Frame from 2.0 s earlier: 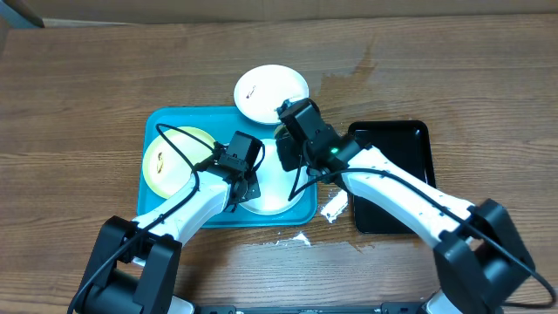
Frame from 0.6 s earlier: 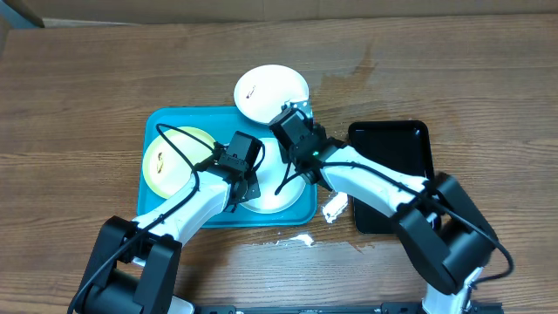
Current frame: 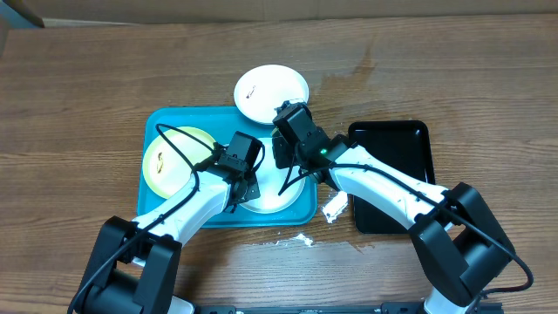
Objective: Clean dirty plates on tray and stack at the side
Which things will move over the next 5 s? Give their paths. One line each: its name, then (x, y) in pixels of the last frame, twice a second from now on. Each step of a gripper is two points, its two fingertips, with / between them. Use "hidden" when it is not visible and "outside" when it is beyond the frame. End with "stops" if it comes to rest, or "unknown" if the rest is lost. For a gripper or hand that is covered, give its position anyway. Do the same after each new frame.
green and yellow sponge: (283, 145) (282, 145) hidden hidden hidden (398, 164) stops
robot's left gripper: (237, 193)/(237, 193) (237, 193)/(237, 193) (237, 193)/(237, 193) (237, 193)/(237, 193) (234, 198)/(234, 198) (222, 185)/(256, 180) (218, 199)/(251, 193) (221, 200)/(251, 194) (227, 202)/(244, 198) (234, 192)/(235, 192) (231, 180)/(231, 180)
robot's right gripper: (286, 144)/(286, 144) (282, 155)/(282, 155) (288, 138)/(288, 137) (297, 123)/(297, 123) (350, 125)/(352, 126) (387, 151)/(414, 159) (379, 163)/(407, 170) stops

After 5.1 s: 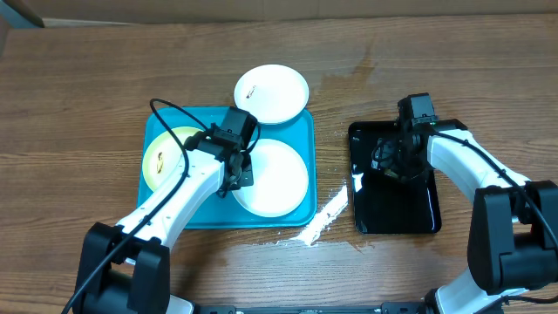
white plate: (269, 178) (250, 169) (235, 159) (240, 139) (248, 134) (257, 138) (228, 131) (167, 128) (126, 133) (102, 138) (102, 143)
robot's left gripper: (229, 180)/(229, 180) (212, 166)/(212, 166) (200, 148)/(200, 148) (227, 128)/(227, 128) (235, 124)/(235, 125) (246, 127)/(246, 127) (211, 111)/(211, 111) (109, 123)/(110, 123) (85, 138)/(85, 138) (60, 150)/(60, 150) (49, 157)/(73, 145)

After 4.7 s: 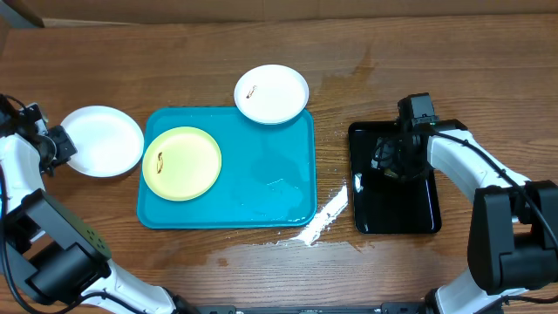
black water tray: (394, 177) (394, 177) (394, 177) (394, 177) (394, 177) (398, 177) (406, 176) (419, 175) (425, 174) stops
green and yellow sponge: (396, 162) (397, 163) (399, 163) (399, 163) (399, 162) (404, 160) (415, 156) (429, 153) stops
robot's left gripper: (61, 154)/(64, 152) (57, 147)/(74, 139) (89, 127)/(107, 114) (147, 119)/(169, 110) (173, 123)/(198, 116) (169, 125)/(200, 116) (168, 127)/(200, 118) (161, 129)/(196, 120) (151, 129)/(188, 119) stops
robot's right gripper: (376, 162)/(406, 169) (376, 162)/(406, 168) (375, 147)/(413, 156) (346, 148)/(370, 147) (327, 164)/(334, 163) (339, 173)/(345, 173) (351, 167)/(358, 166) (369, 160)/(379, 159) (326, 157)/(343, 156) (316, 156)/(333, 154) (306, 161)/(319, 158)

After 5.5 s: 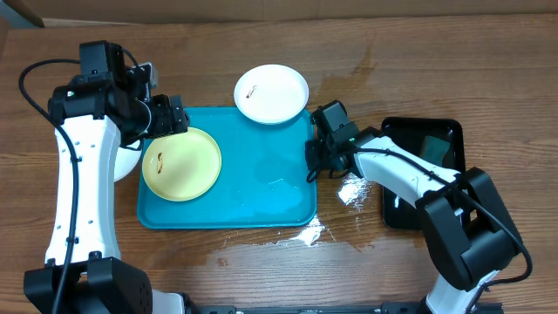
stained pinkish-white plate: (271, 94) (271, 94) (271, 94) (271, 94) (271, 96) (271, 103) (269, 114) (262, 140) (266, 145) (266, 145) (277, 142)
stained yellow plate: (181, 163) (181, 164) (180, 164) (180, 164) (180, 164) (180, 164) (180, 164) (180, 164) (180, 164) (180, 164) (192, 159)
teal tray: (228, 167) (227, 167) (227, 167) (227, 167) (227, 167) (227, 167) (227, 167) (227, 167) (227, 167) (227, 167) (238, 163)
robot's right gripper: (316, 156)/(317, 156) (317, 155)/(328, 155) (300, 117)/(319, 114) (298, 88)/(316, 87) (298, 89)/(313, 88) (307, 96)/(307, 96) (309, 119)/(309, 119) (273, 143)/(302, 153) (315, 147)/(326, 148) (313, 152)/(315, 152) (323, 151)/(323, 151)

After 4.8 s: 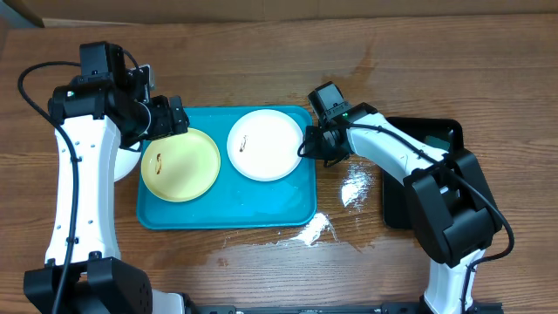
stained pinkish-white plate: (266, 145) (294, 137) (297, 136) (299, 135) (299, 135) (299, 135) (299, 135) (299, 135) (297, 134) (297, 140) (277, 159)
stained yellow plate: (180, 164) (209, 153) (212, 152) (215, 151) (215, 151) (215, 151) (215, 151) (215, 151) (215, 151) (215, 151) (216, 146)
teal tray: (227, 167) (255, 157) (258, 156) stops
robot's left gripper: (149, 132)/(187, 121) (148, 133)/(187, 121) (151, 133)/(187, 123) (213, 132)/(241, 132) (305, 135)/(326, 140) (349, 141)/(363, 147) (332, 139)/(346, 145) (331, 143)/(340, 147) (333, 147)/(333, 147) (324, 168)/(324, 168) (296, 181)/(300, 189)
robot's right gripper: (316, 152)/(316, 152) (344, 146)/(344, 146) (353, 137)/(369, 137) (392, 122)/(416, 126) (428, 122)/(457, 133) (427, 119)/(468, 137) stops

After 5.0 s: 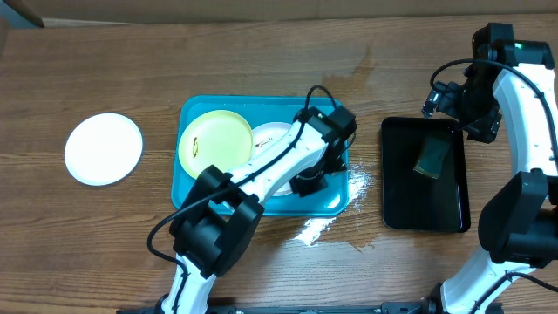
stained pinkish-white plate: (277, 159) (277, 160) (277, 160) (277, 160) (277, 160) (280, 158) (288, 158) (294, 161) (293, 168) stops
robot's left gripper: (296, 181)/(300, 189) (288, 153)/(302, 158) (268, 179)/(283, 177) (296, 132)/(313, 128) (294, 124)/(308, 119) (297, 128)/(301, 127) (313, 133)/(313, 133) (331, 173)/(333, 173) (300, 164)/(337, 173) (240, 164)/(278, 163) (242, 189)/(271, 186)
robot's right gripper: (427, 118)/(468, 137) (427, 118)/(468, 137) (427, 119)/(468, 137) (427, 118)/(468, 137) (427, 118)/(468, 137) (427, 118)/(468, 137) (427, 118)/(468, 137) (427, 119)/(468, 137) (427, 118)/(468, 137) (425, 107)/(465, 126) (403, 122)/(432, 134)

